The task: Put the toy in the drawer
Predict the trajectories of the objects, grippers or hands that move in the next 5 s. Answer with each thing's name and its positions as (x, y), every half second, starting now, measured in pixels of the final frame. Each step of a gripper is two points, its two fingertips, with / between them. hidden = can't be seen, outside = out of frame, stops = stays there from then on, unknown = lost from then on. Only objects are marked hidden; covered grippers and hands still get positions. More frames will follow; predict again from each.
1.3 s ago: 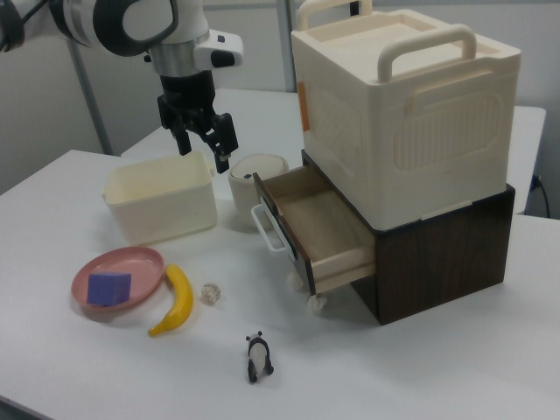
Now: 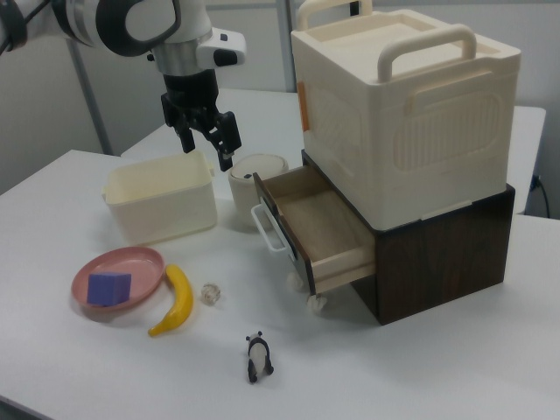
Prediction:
gripper: (226, 169)/(192, 153) (226, 164)/(191, 147) (226, 150)/(191, 135) (228, 153)/(193, 137) (223, 157)/(188, 140) (212, 197)/(172, 189) (219, 246)/(172, 242) (260, 286)/(210, 284) (264, 318)/(212, 318) (279, 339)/(231, 340) (279, 353)/(234, 357)

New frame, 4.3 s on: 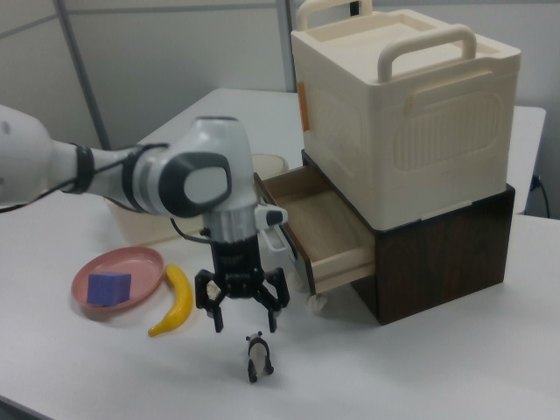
black and white panda toy: (259, 357) (256, 356) (254, 354) (248, 332) (235, 254) (264, 199) (295, 176) (317, 192) (324, 231) (327, 251) (327, 251)
gripper: (272, 330)/(222, 330) (281, 345)/(232, 348) (270, 360)/(243, 362) (264, 349)/(245, 350) (244, 264)/(226, 261) (269, 195)/(256, 186) (306, 185)/(296, 173) (330, 192)/(317, 170) (316, 195)/(295, 161) (244, 182)/(220, 156) (204, 175)/(175, 162)

